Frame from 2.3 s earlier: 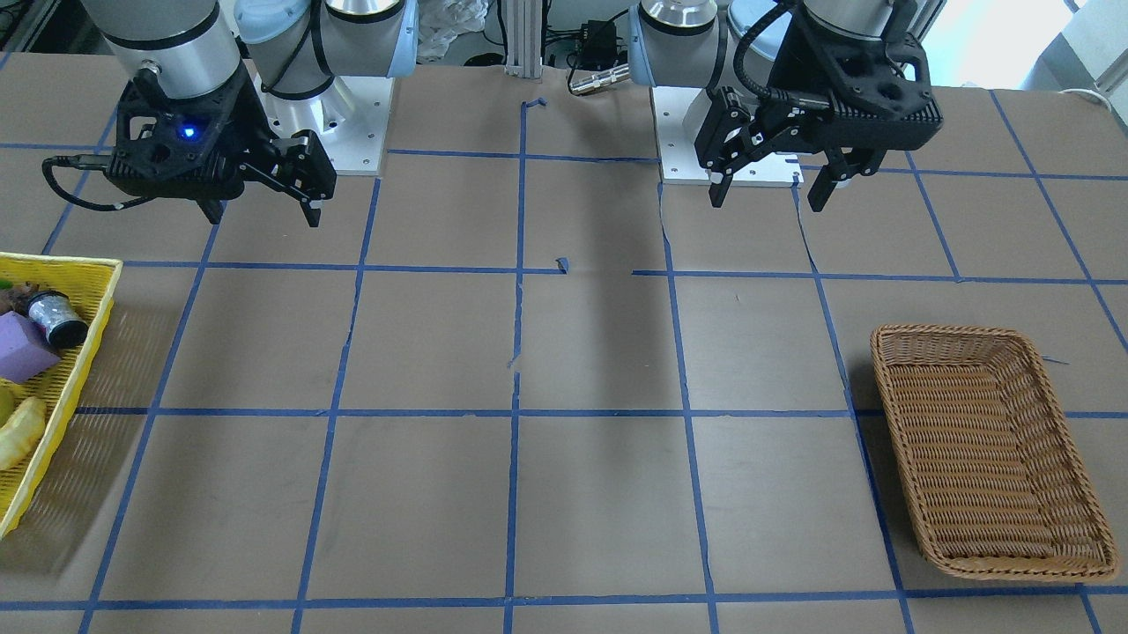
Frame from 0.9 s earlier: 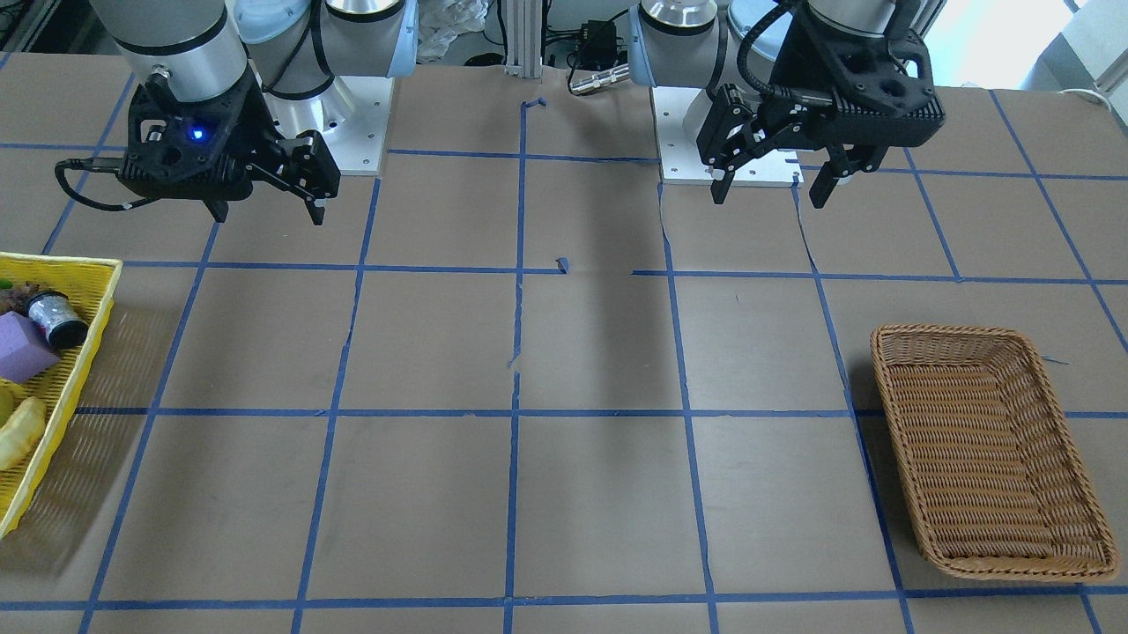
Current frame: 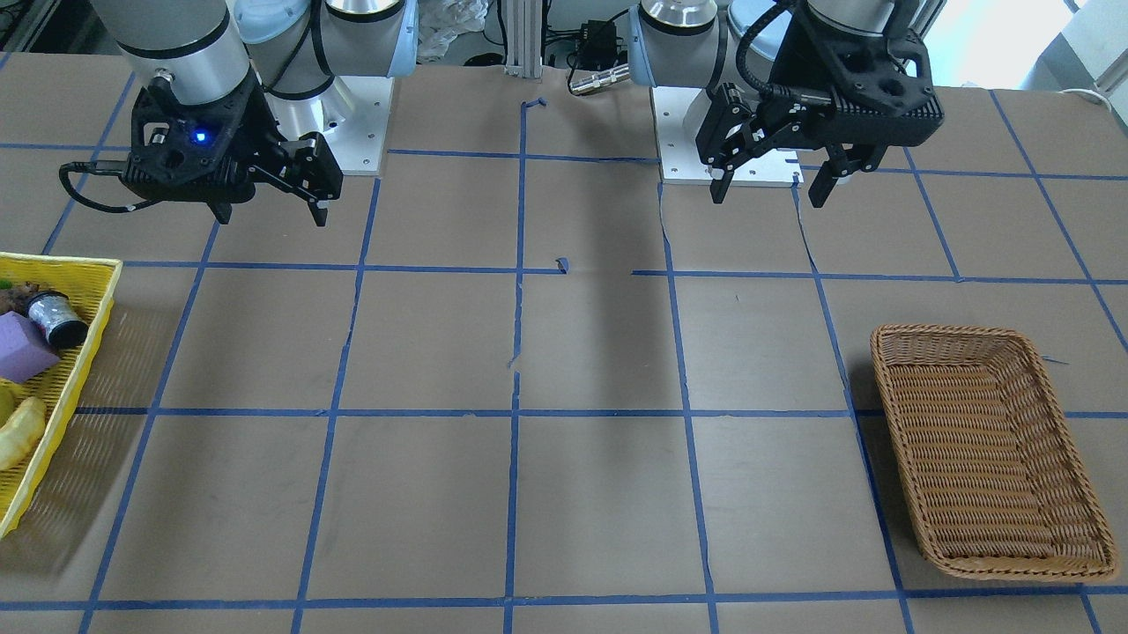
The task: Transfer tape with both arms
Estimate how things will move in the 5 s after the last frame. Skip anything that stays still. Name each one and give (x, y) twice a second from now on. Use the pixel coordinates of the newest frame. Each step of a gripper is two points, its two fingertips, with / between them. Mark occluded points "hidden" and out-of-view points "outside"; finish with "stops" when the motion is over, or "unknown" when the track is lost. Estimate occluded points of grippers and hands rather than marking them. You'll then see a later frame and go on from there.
robot's left gripper: (809, 202)/(719, 199) (808, 202)/(719, 199) (809, 202)/(720, 199) (810, 203)/(720, 200) (814, 206)/(724, 203) (819, 207)/(729, 204) (828, 204)/(738, 203) stops
robot's right gripper: (321, 221)/(232, 219) (312, 231)/(223, 228) (193, 292)/(100, 285) (10, 357)/outside outside outside outside outside (12, 382)/outside (311, 410)/(295, 403) (503, 467)/(489, 459)

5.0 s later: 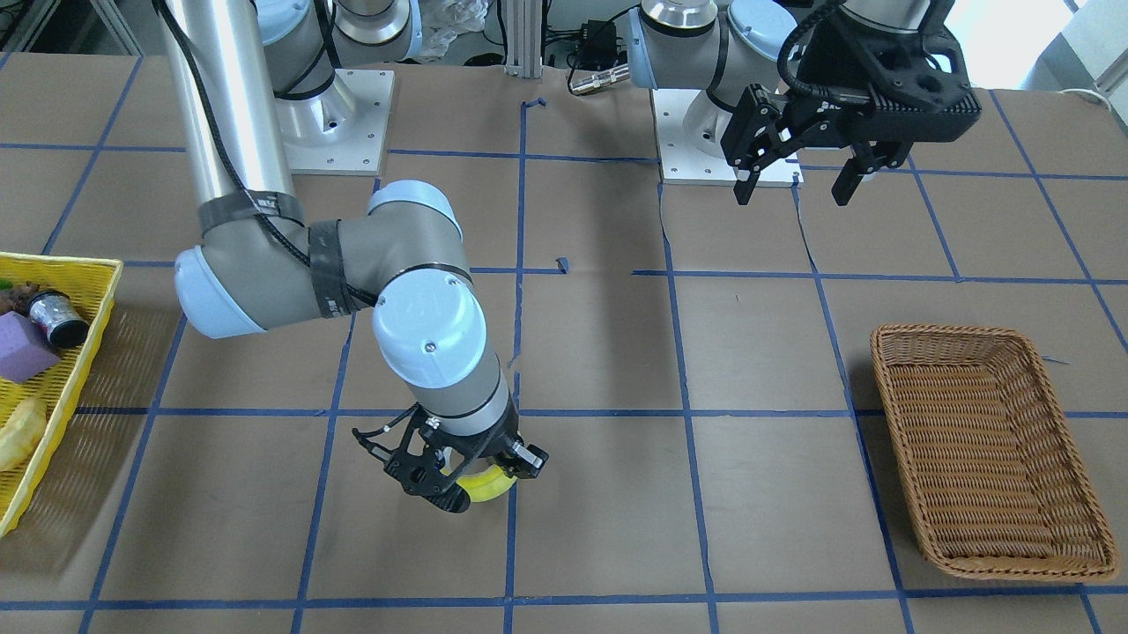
yellow tape roll: (481, 468) (490, 452) (500, 435) (508, 420) (507, 416) (506, 412) (506, 409) (506, 409) (506, 409) (506, 409) (515, 413)
robot's left gripper: (833, 201)/(743, 200) (833, 198)/(744, 198) (833, 198)/(744, 198) (833, 199)/(744, 198) (831, 201)/(742, 200) (826, 217)/(739, 219) (750, 275)/(671, 287) (596, 321)/(541, 354) (552, 342)/(506, 375) (540, 362)/(511, 383) (529, 374)/(516, 383)
robot's right gripper: (511, 468)/(497, 459) (556, 447)/(543, 439) (538, 422)/(525, 414) (558, 423)/(507, 387) (403, 393)/(335, 359) (286, 292)/(193, 281) (285, 272)/(191, 264) (279, 268)/(185, 259) stops

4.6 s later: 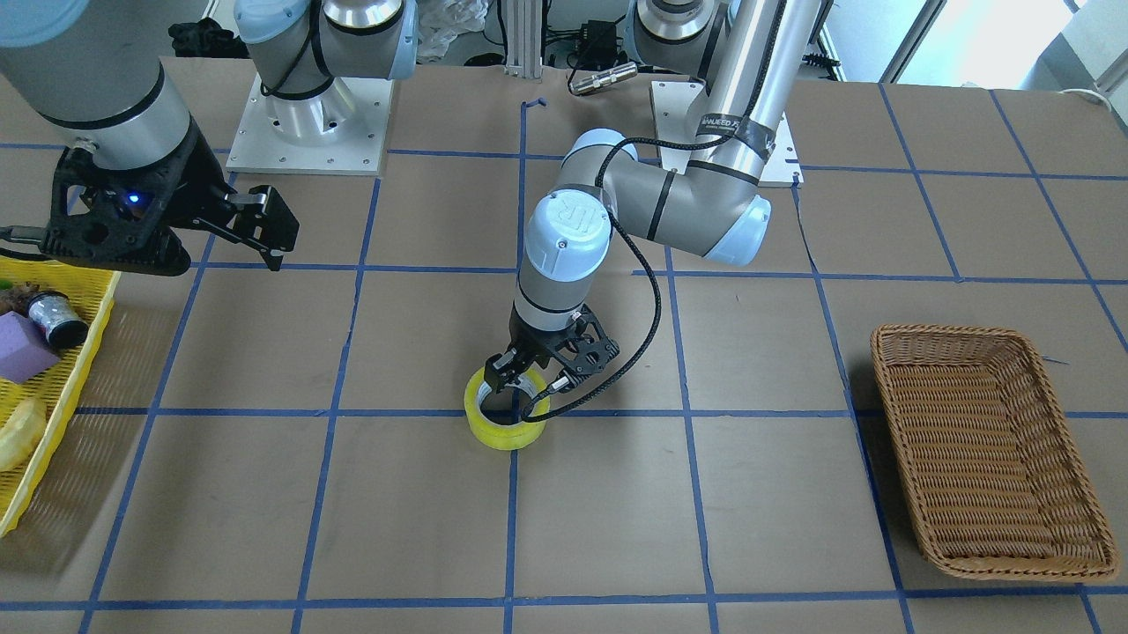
yellow tape roll: (506, 409) (517, 414) (529, 419) (729, 390) (896, 374) (954, 396) (979, 411) (974, 418) (970, 426) stops
robot's left gripper: (538, 364)/(511, 384) (528, 376)/(516, 384) (562, 391)/(547, 399) (747, 387)/(728, 389) (974, 364)/(952, 362) (1066, 376)/(1045, 374) (1078, 386)/(1022, 380) (1030, 306)/(939, 307) (823, 216)/(730, 222) (769, 208)/(680, 204) (768, 197)/(680, 189)
robot's right gripper: (275, 263)/(180, 254) (275, 263)/(180, 253) (276, 263)/(181, 253) (276, 263)/(182, 253) (277, 263)/(182, 253) (277, 263)/(183, 253) (278, 263)/(184, 253) (277, 263)/(184, 253) (279, 261)/(184, 251) (295, 231)/(199, 224) (305, 230)/(212, 223)

